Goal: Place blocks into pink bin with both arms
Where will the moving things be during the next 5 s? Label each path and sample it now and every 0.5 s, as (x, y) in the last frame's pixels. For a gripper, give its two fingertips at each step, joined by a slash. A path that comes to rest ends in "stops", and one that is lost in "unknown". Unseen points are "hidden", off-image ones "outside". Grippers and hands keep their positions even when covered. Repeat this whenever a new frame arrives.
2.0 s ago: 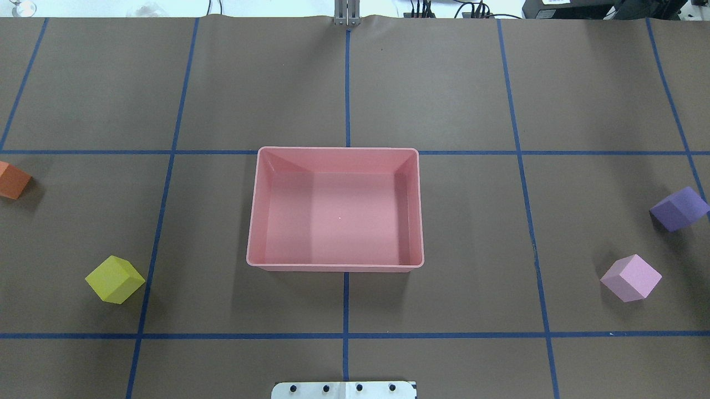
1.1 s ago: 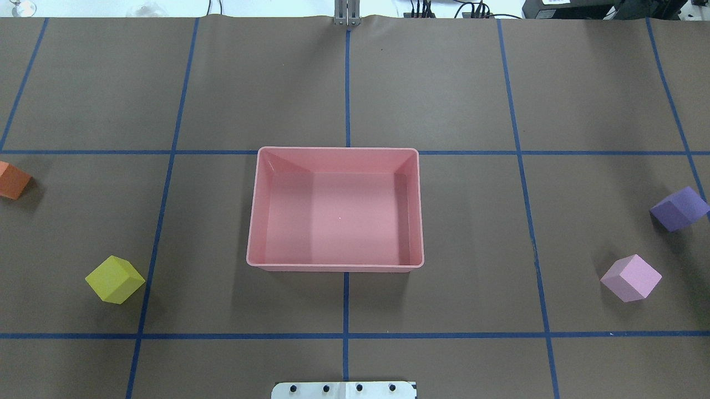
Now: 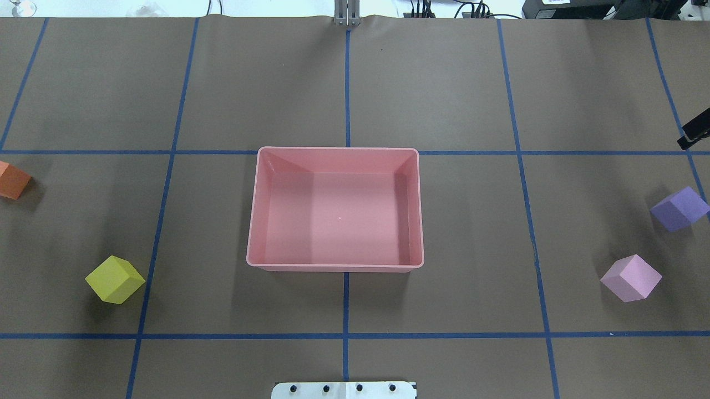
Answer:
orange block: (11, 181) (11, 181) (11, 181) (15, 176) (44, 162) (127, 154) (218, 171) (315, 202) (345, 195) stops
robot's left gripper: outside outside outside/(11, 181) outside/(15, 184) (15, 155)/(36, 162) (97, 149)/(121, 148) (225, 167)/(250, 159) (285, 190)/(321, 181) (196, 192)/(239, 190) (51, 164)/(89, 177) outside/(10, 165)
robot's right gripper: (683, 146)/outside (678, 147)/outside (678, 148)/outside (678, 148)/outside (677, 148)/outside (675, 149)/outside (671, 148)/outside (666, 148)/(706, 137) (659, 166)/(693, 150) (651, 204)/(679, 184) (639, 254)/(666, 232)

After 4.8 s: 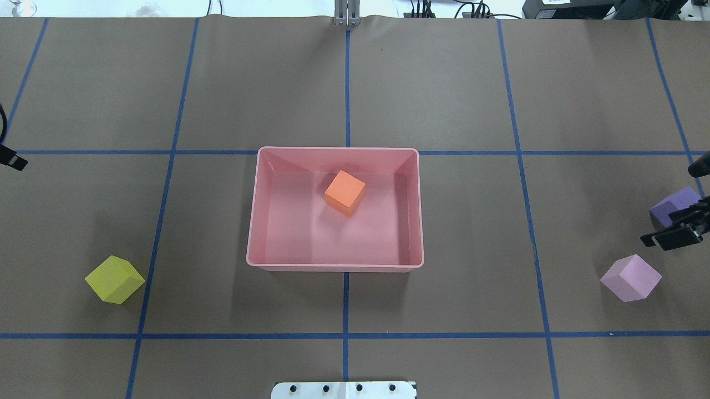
pink block: (631, 278) (631, 278) (631, 278) (621, 280) (570, 242) (482, 198) (405, 173) (394, 188) (385, 199) stops
robot's left gripper: outside/(23, 167) outside/(4, 165) outside/(4, 165) outside/(4, 165) outside/(4, 166) outside/(5, 166) outside/(12, 161) outside/(32, 160) (42, 162)/(74, 171) (76, 190)/(108, 209) (82, 226)/(113, 251)
robot's right gripper: (644, 240)/(670, 219) (625, 270)/(653, 247) (616, 288)/(645, 263) (610, 291)/(628, 274) (559, 252)/(577, 238) (466, 187)/(490, 181) (383, 173)/(412, 172) (369, 198)/(415, 198) (388, 200)/(436, 196) (458, 159)/(503, 149) (530, 142)/(571, 124)

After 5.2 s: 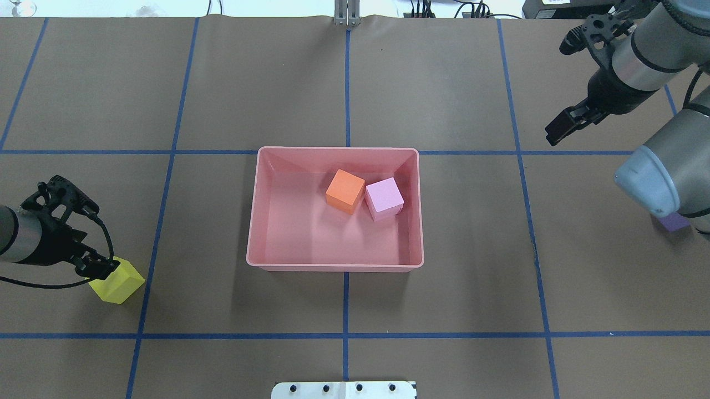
yellow block: (115, 279) (115, 279) (116, 279) (116, 279) (118, 279) (126, 275) (184, 247) (256, 221) (298, 228) (330, 245) (334, 247)
robot's left gripper: (84, 238)/(115, 265) (90, 253)/(119, 281) (94, 263)/(122, 292) (97, 271)/(124, 299) (107, 273)/(130, 298) (117, 275)/(134, 294) (169, 248)/(193, 261) (248, 223)/(278, 228) (246, 197)/(295, 200) (212, 177)/(259, 184) (209, 176)/(256, 184)
robot's right gripper: (550, 142)/(589, 122) (559, 142)/(598, 121) (560, 142)/(599, 121) (562, 144)/(601, 124) (564, 146)/(603, 126) (578, 149)/(615, 126) (622, 161)/(655, 135) (646, 181)/(674, 154) (676, 201)/(702, 174) (689, 207)/outside (690, 211)/outside

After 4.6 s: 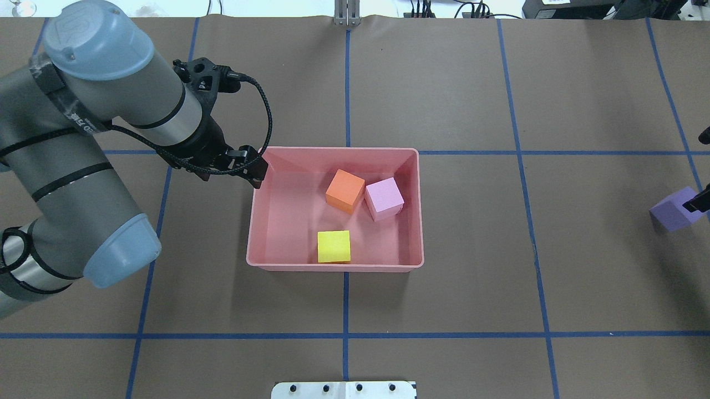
purple block: (680, 208) (680, 208) (680, 208) (680, 208) (682, 209) (683, 209) (683, 209) (665, 194) (633, 172) (548, 151) (449, 155)
robot's left gripper: (211, 177)/(258, 184) (209, 176)/(255, 184) (208, 177)/(255, 184) (209, 178)/(255, 185) (208, 178)/(255, 185) (206, 180)/(252, 187) (204, 181)/(251, 188) (201, 179)/(247, 187) (125, 152)/(167, 167) (9, 129)/(50, 150) outside
robot's right gripper: (689, 208)/outside (689, 211)/outside (686, 210)/outside (675, 211)/(704, 193) (667, 208)/(695, 190) (672, 210)/(700, 189) (670, 220)/(695, 198) (664, 219)/(682, 203) (621, 178)/(641, 167) (530, 148)/(557, 145) (418, 157)/(448, 161)

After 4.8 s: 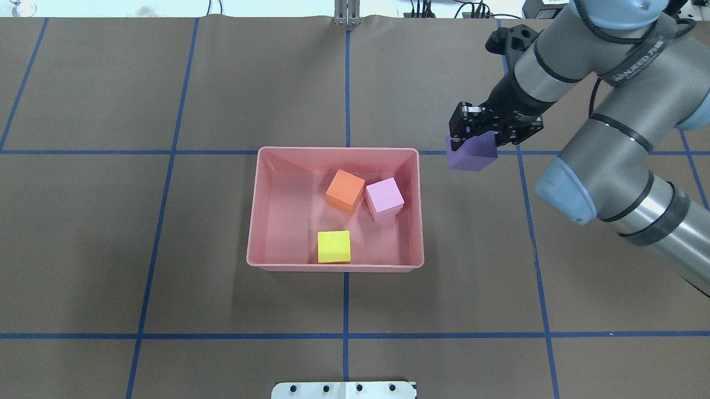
purple block: (472, 150) (404, 167) (337, 184) (290, 195) (287, 192) stops
robot's right gripper: (454, 148)/(483, 151) (352, 173)/(384, 179) (285, 194)/(318, 202) (263, 197)/(311, 206) (312, 150)/(360, 154) (421, 104)/(466, 99) (546, 76)/(586, 65) (650, 89)/(691, 80) outside outside outside

